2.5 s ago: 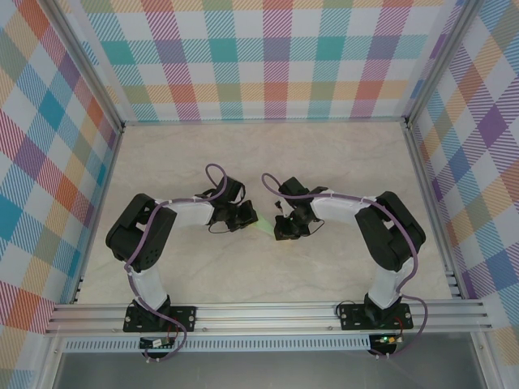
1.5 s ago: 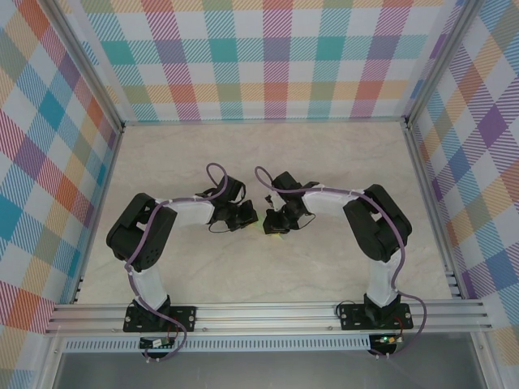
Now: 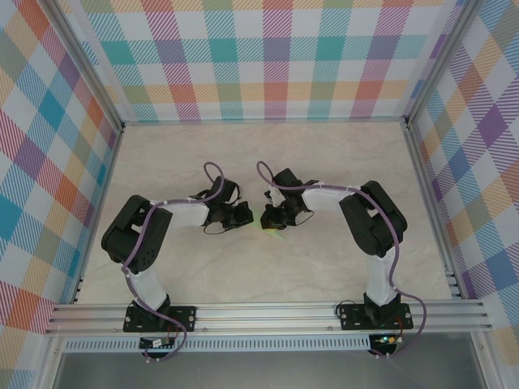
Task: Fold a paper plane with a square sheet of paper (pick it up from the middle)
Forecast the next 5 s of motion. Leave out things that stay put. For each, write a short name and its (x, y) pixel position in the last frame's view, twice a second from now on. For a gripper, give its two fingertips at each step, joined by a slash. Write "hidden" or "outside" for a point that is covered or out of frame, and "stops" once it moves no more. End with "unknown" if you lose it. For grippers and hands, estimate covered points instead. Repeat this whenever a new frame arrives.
robot's left gripper: (250, 220)/(251, 220) (240, 216)/(240, 216) (228, 212)/(228, 212) (219, 201)/(220, 201) (246, 220)/(246, 220) (247, 221)/(248, 221) (247, 220)/(247, 220) (246, 220)/(246, 220) (246, 220)/(246, 220) (246, 220)/(246, 220) (241, 211)/(252, 208)
robot's right gripper: (263, 228)/(265, 229) (263, 228)/(265, 228) (263, 228)/(265, 228) (263, 228)/(265, 228) (264, 232)/(266, 232) (264, 232)/(266, 232) (260, 232)/(261, 232) (267, 238)/(268, 238) (276, 243)/(277, 243) (286, 248)/(288, 248) (294, 221)/(313, 220)

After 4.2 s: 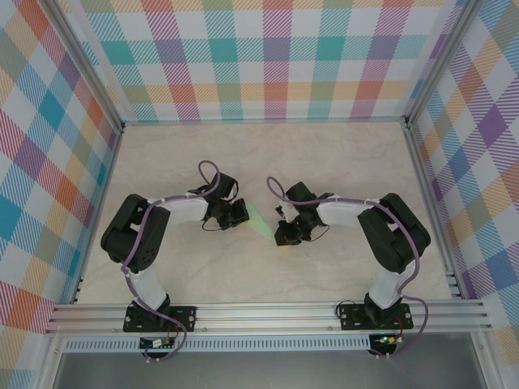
light green folded paper plane: (255, 221) (255, 221) (255, 221) (255, 221) (255, 221) (262, 214) (280, 223) (280, 228) (276, 230) (272, 231) (270, 232)
robot's left gripper: (246, 220)/(246, 220) (244, 219)/(246, 218) (241, 210)/(256, 207) (245, 218)/(261, 215) (247, 222)/(250, 221) (251, 205)/(251, 205) (269, 216)/(269, 216) (266, 224)/(266, 224) (262, 225)/(262, 225) stops
robot's right gripper: (278, 245)/(279, 245) (287, 238)/(296, 238) (296, 222)/(320, 222) (302, 219)/(330, 220) (304, 219)/(332, 221) (305, 220)/(333, 222) (298, 217)/(320, 221) (286, 230)/(301, 233) (271, 236)/(282, 237) (269, 238)/(281, 239) (267, 241)/(278, 242)

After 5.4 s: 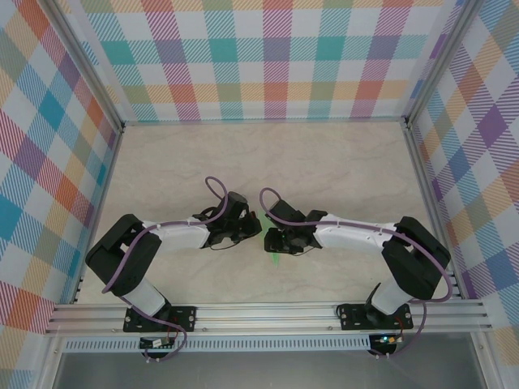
light green folded paper plane: (270, 233) (271, 233) (271, 232) (271, 232) (271, 233) (271, 233) (272, 235) (274, 233) (276, 231) (276, 216) (274, 194)
robot's left gripper: (259, 227)/(259, 227) (259, 227)/(259, 227) (259, 227)/(259, 227) (259, 228)/(259, 228) (259, 228)/(259, 228) (259, 228)/(259, 228) (259, 228)/(259, 228) (240, 223)/(250, 217) (211, 233)/(229, 220) (202, 236)/(223, 221) (196, 240)/(221, 226)
robot's right gripper: (269, 247)/(278, 247) (270, 249)/(280, 249) (272, 244)/(281, 244) (273, 243)/(281, 243) (270, 240)/(278, 240) (271, 243)/(280, 243) (268, 243)/(278, 243) (274, 244)/(280, 244) (276, 242)/(279, 242) (274, 225)/(276, 225) (273, 200)/(275, 200)

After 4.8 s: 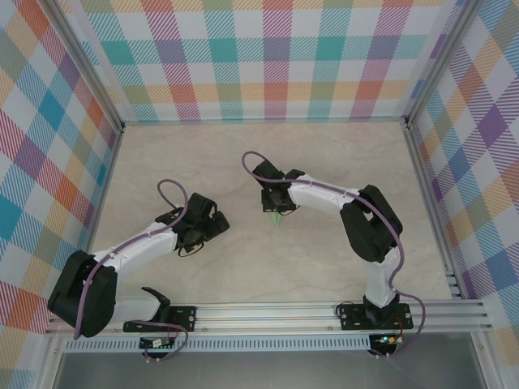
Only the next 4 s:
robot's left gripper: (197, 239)/(221, 225) (196, 241)/(221, 227) (197, 240)/(222, 226) (192, 222)/(219, 210) (149, 195)/(179, 184) (151, 204)/(180, 198) (159, 198)/(187, 194) (162, 195)/(189, 191) (167, 192)/(194, 191)
robot's right gripper: (274, 205)/(276, 205) (272, 198)/(274, 198) (270, 200)/(275, 200) (269, 169)/(294, 170) (345, 175)/(375, 183) (354, 196)/(383, 203) (347, 186)/(375, 189) stops

